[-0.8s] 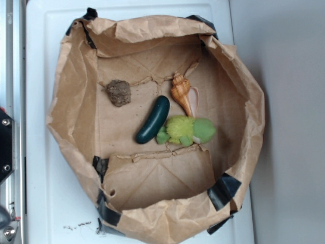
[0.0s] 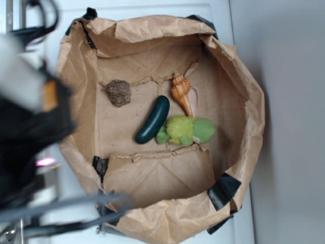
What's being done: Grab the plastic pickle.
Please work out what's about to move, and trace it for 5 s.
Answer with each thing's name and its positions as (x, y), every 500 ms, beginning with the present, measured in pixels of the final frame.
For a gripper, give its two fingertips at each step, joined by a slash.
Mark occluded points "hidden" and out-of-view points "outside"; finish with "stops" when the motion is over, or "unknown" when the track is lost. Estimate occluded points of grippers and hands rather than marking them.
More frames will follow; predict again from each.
dark green plastic pickle: (154, 120) (154, 120) (154, 120) (154, 120) (154, 120) (154, 120) (154, 120) (158, 123) (163, 128) (170, 139) hidden
green plush toy: (186, 131) (186, 131) (186, 131) (186, 131) (186, 131) (186, 131) (186, 131) (185, 136) (188, 140) (197, 140) (185, 144)
black robot gripper: (38, 102)/(28, 150) (90, 93)/(81, 141) (142, 84)/(135, 131) (149, 95)/(141, 134) (154, 98)/(145, 135) (163, 87)/(162, 125) (172, 81)/(178, 118) (165, 103)/(168, 136) (166, 118)/(165, 149) (178, 128)/(171, 155) (163, 131)/(159, 159)

